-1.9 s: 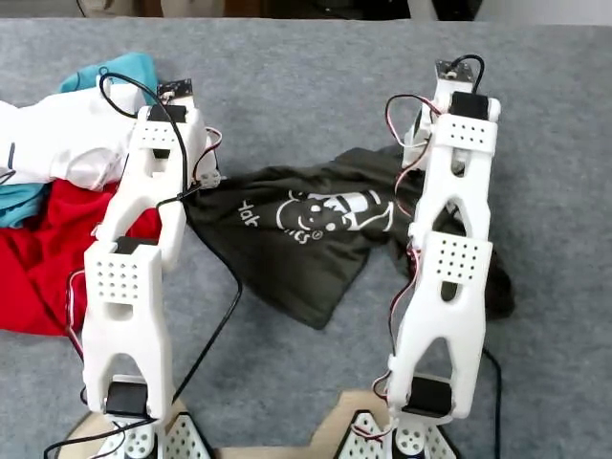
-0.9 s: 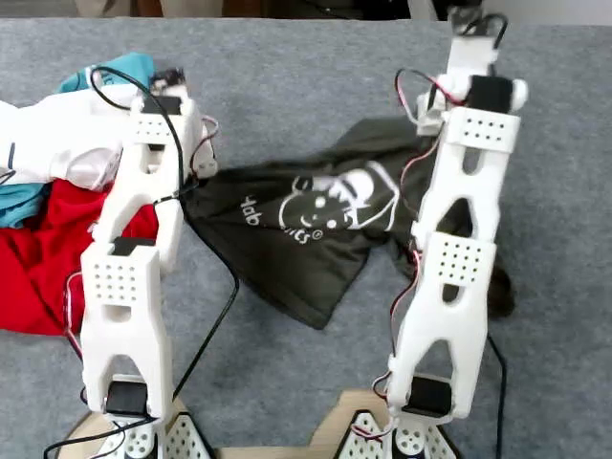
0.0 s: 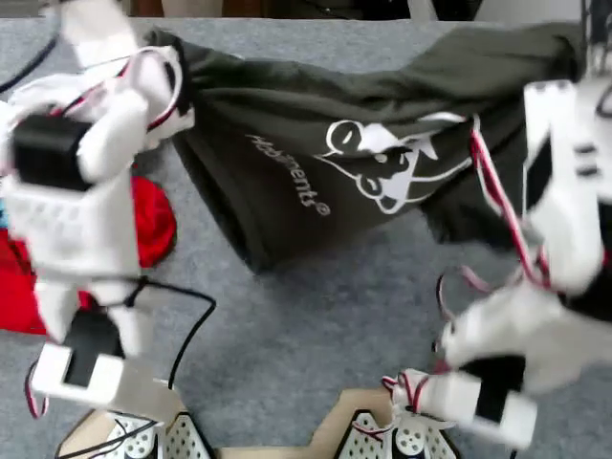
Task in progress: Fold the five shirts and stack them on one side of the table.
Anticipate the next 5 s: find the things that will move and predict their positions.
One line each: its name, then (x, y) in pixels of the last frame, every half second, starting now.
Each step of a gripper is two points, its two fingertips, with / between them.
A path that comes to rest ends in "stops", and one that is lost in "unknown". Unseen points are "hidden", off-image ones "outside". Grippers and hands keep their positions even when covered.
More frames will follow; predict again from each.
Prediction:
dark olive printed T-shirt: (375, 143) (362, 220) (351, 279) (344, 270) (342, 267) (341, 265) (339, 263) (335, 257) (339, 265) stops
left gripper: (176, 52)/(166, 52) (187, 153)/(178, 153) (195, 226)/(188, 227) (196, 186)/(190, 188) (201, 167)/(195, 170) (207, 154)/(201, 157) (213, 142)/(208, 144) (217, 119)/(211, 123) (227, 167)/(201, 171) (213, 145)/(174, 159) (248, 222)/(215, 219)
right gripper: (569, 54)/(580, 56) (521, 144)/(530, 144) (476, 215)/(484, 213) (447, 213)/(454, 212) (440, 212)/(447, 212) (439, 212)/(446, 212) (438, 211)/(445, 211) (442, 210)/(449, 210) (444, 213)/(459, 212) (456, 215)/(479, 212) (427, 250)/(451, 245)

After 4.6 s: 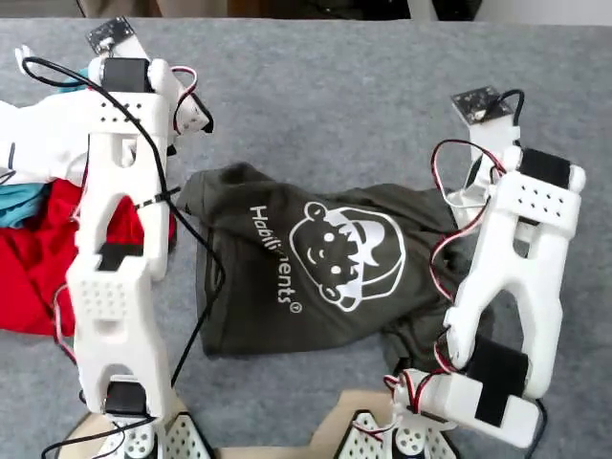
dark olive printed T-shirt: (340, 268) (340, 268) (336, 271) (326, 278) (321, 281) (319, 282) (318, 283) (318, 283) (321, 281) stops
left gripper: (208, 136)/(168, 153) (258, 243)/(226, 236) (242, 313)/(232, 300) (226, 330)/(223, 321) (215, 330)/(212, 322) (206, 327)/(204, 320) stops
right gripper: (459, 215)/(483, 211) (419, 259)/(443, 254) (421, 288)/(439, 278) (456, 281)/(472, 269) (458, 255)/(479, 242) (440, 240)/(465, 227) (432, 238)/(452, 228) (431, 245)/(440, 240) (441, 207)/(451, 202) (427, 163)/(457, 151) (448, 190)/(477, 176)

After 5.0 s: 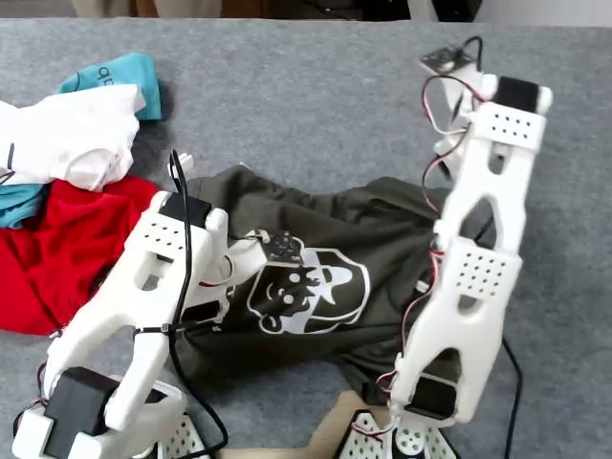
dark olive printed T-shirt: (322, 279) (322, 279) (323, 276) (327, 267) (328, 261) (330, 255) (331, 251) (332, 256) (336, 268) (334, 271) (330, 273)
left gripper: (203, 326)/(201, 318) (203, 326)/(201, 318) (203, 326)/(201, 318) (202, 327)/(200, 319) (200, 327)/(198, 320) (198, 318)/(195, 312) (190, 288)/(185, 282) (180, 306)/(174, 299) (186, 353)/(178, 341) (201, 347)/(177, 321) (219, 269)/(182, 250)
right gripper: (448, 190)/(477, 176) (453, 208)/(467, 201) (450, 189)/(457, 186) (434, 135)/(440, 133) (423, 128)/(432, 125) (413, 140)/(436, 132) (402, 183)/(428, 169) (418, 212)/(442, 199) (446, 222)/(469, 210) (443, 181)/(469, 169) (438, 166)/(466, 156)

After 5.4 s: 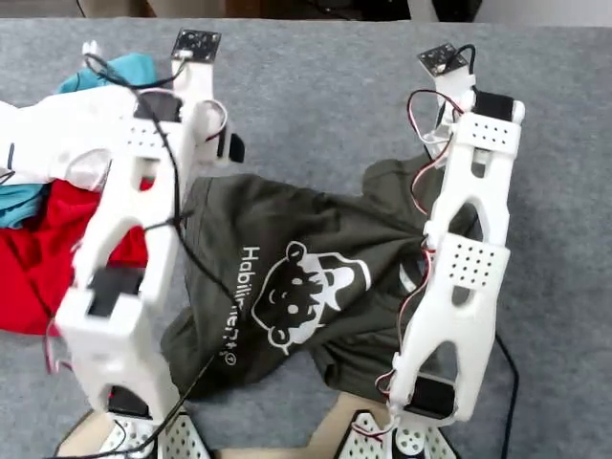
dark olive printed T-shirt: (330, 273) (330, 273) (330, 273) (330, 273) (330, 273) (331, 272) (332, 271) (333, 254) (337, 236) (343, 232) (349, 228)
left gripper: (237, 162)/(192, 158) (214, 175)/(173, 171) (215, 182)/(176, 178) (215, 185)/(177, 181) (215, 185)/(183, 181) (214, 184)/(193, 182) (213, 183)/(203, 183) (208, 149)/(202, 151) (171, 113)/(164, 116) (88, 108)/(82, 113) (5, 103)/(0, 109)
right gripper: (435, 166)/(463, 156) (425, 169)/(451, 158) (416, 174)/(441, 163) (415, 175)/(432, 167) (422, 172)/(432, 167) (429, 169)/(438, 165) (437, 166)/(444, 163) (459, 137)/(467, 135) (479, 110)/(487, 108) outside outside

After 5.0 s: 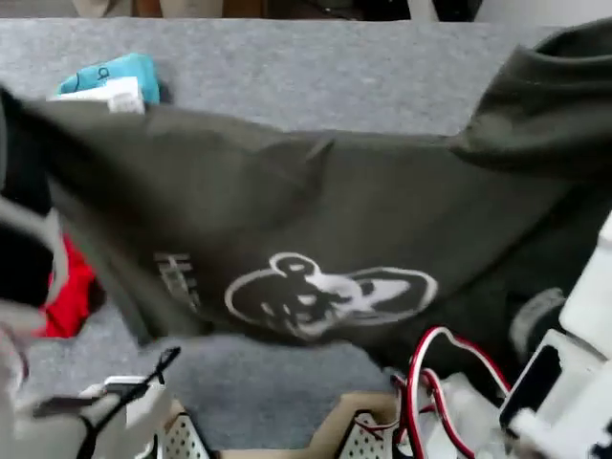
dark olive printed T-shirt: (349, 228) (369, 208) (393, 214) (419, 226) (444, 238) (461, 247) (471, 256) (475, 262) stops
left gripper: (5, 103)/(0, 109) (47, 98)/(38, 103) (139, 124)/(122, 128) (242, 157)/(217, 162) (346, 191)/(313, 196) (414, 220)/(382, 221) (432, 222)/(399, 224) (453, 229)/(421, 231) (462, 249)/(444, 249) (462, 276)/(456, 275) (477, 305)/(470, 303)
right gripper: outside outside outside outside (556, 229)/(563, 229) (585, 247)/(592, 248) outside outside outside outside outside

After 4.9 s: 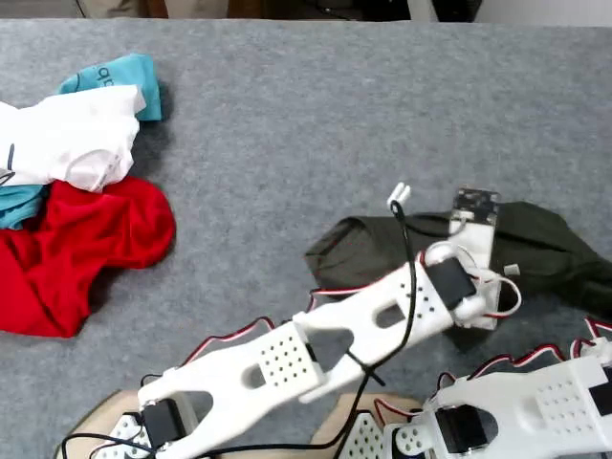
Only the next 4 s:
dark olive printed T-shirt: (475, 266) (475, 266) (475, 266) (475, 265) (475, 265) (475, 264) (472, 250) (416, 178) (363, 175)
left gripper: (479, 306)/(472, 304) (468, 299)/(461, 298) (457, 292)/(450, 291) (453, 282)/(447, 281) (455, 268)/(448, 267) (456, 254)/(450, 254) (431, 179)/(424, 181) (250, 48)/(241, 52) (89, 34)/(79, 39)

